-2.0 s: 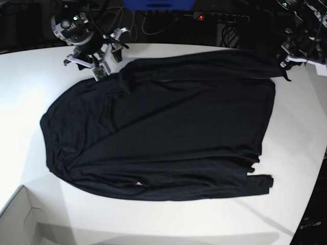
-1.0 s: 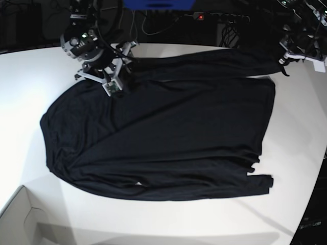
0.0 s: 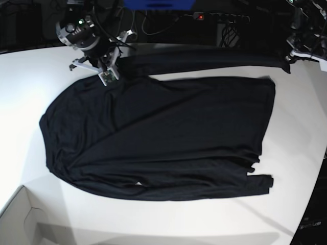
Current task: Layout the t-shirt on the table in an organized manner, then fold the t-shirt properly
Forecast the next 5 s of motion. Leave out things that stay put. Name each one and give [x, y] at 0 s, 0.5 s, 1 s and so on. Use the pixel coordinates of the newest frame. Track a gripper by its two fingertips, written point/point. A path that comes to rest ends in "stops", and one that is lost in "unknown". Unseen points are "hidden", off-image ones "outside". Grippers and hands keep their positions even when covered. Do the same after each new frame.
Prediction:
robot's left gripper: [288, 60]/[287, 61] [268, 60]/[268, 60] [272, 60]/[272, 61] [268, 62]/[268, 62] [268, 66]/[268, 66] [269, 68]/[268, 68] [269, 68]/[268, 69] [269, 68]/[269, 68] [270, 73]/[270, 73] [272, 69]/[271, 70] [271, 66]/[269, 69]
robot's right gripper: [118, 64]/[117, 65] [117, 68]/[116, 68] [118, 94]/[117, 94] [133, 109]/[132, 109] [133, 111]/[132, 112] [131, 108]/[113, 118] [105, 82]/[88, 88] [94, 79]/[93, 80] [82, 66]/[81, 66] [83, 62]/[82, 63] [84, 61]/[84, 61]

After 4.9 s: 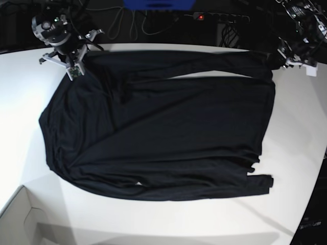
robot's left gripper: [270, 67]/[270, 68] [276, 63]/[272, 69] [289, 70]/[286, 76] [293, 81]/[290, 87] [293, 79]/[290, 90] [309, 76]/[305, 88] [311, 76]/[307, 89] [311, 77]/[307, 89] [312, 80]/[308, 92] stops
robot's right gripper: [84, 61]/[84, 62] [84, 57]/[83, 57] [81, 53]/[80, 53] [77, 52]/[76, 52] [78, 50]/[66, 54] [106, 72]/[93, 77] [123, 77]/[106, 86] [119, 84]/[111, 88] [115, 79]/[114, 79] [109, 59]/[108, 60] [102, 58]/[101, 58]

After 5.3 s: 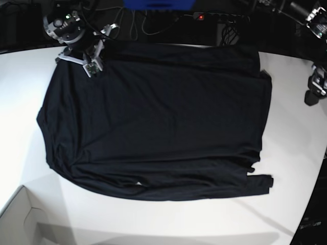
robot's left gripper: [311, 91]/[308, 103] [273, 125]/[264, 136] [247, 136]/[234, 145] [267, 129]/[255, 138] [269, 129]/[259, 139] [276, 164]/[267, 174] [284, 183]/[272, 196] [283, 173]/[270, 185] [298, 170]/[288, 184] [306, 90]/[294, 102] [275, 60]/[262, 70]
robot's right gripper: [103, 57]/[101, 58] [98, 65]/[89, 69] [74, 87]/[65, 90] [87, 126]/[78, 128] [91, 112]/[82, 114] [81, 120]/[72, 123] [81, 121]/[73, 124] [81, 119]/[73, 121] [59, 121]/[50, 124] [51, 87]/[35, 91] [51, 82]/[35, 86]

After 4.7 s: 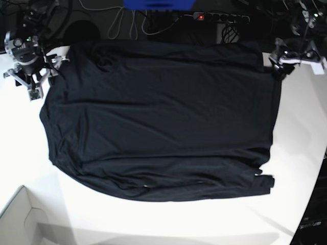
robot's left gripper: [288, 68]/[277, 79] [269, 55]/[254, 65] [264, 46]/[249, 53] [263, 44]/[249, 51] [256, 48]/[256, 48] [260, 51]/[259, 51] [266, 52]/[265, 52] [266, 52]/[265, 52] [266, 52]/[266, 52] [277, 54]/[277, 55] [291, 58]/[290, 58]
robot's right gripper: [51, 82]/[36, 85] [51, 82]/[35, 86] [51, 80]/[36, 83] [51, 80]/[36, 83] [67, 66]/[51, 70] [86, 54]/[71, 59] [86, 46]/[71, 51] [90, 42]/[74, 47] [82, 48]/[81, 48] [81, 54]/[80, 54] [81, 65]/[81, 66]

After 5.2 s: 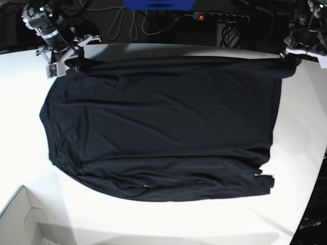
robot's left gripper: [291, 66]/[291, 66] [294, 79]/[294, 79] [292, 79]/[292, 79] [287, 78]/[287, 78] [285, 84]/[285, 85] [286, 85]/[282, 89] [289, 78]/[278, 89] [282, 74]/[272, 85] [277, 82]/[276, 84] [276, 82]/[275, 83] [279, 81]/[278, 82]
robot's right gripper: [83, 68]/[82, 69] [81, 89]/[81, 89] [83, 93]/[82, 93] [87, 90]/[87, 90] [96, 81]/[95, 81] [101, 80]/[91, 83] [103, 75]/[91, 79] [103, 72]/[91, 76] [107, 74]/[95, 79] [109, 75]/[98, 79] [102, 74]/[101, 75]

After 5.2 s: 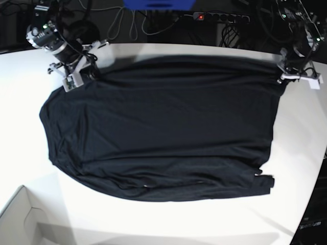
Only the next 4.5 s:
robot's left gripper: [281, 84]/[280, 84] [290, 80]/[290, 81] [290, 73]/[290, 74] stops
robot's right gripper: [98, 75]/[97, 76] [96, 59]/[95, 59] [97, 48]/[96, 49] [97, 85]/[96, 85] [103, 86]/[100, 88] [116, 71]/[98, 79] [129, 72]/[111, 80] [129, 68]/[112, 75] [130, 67]/[125, 69] [114, 65]/[113, 65]

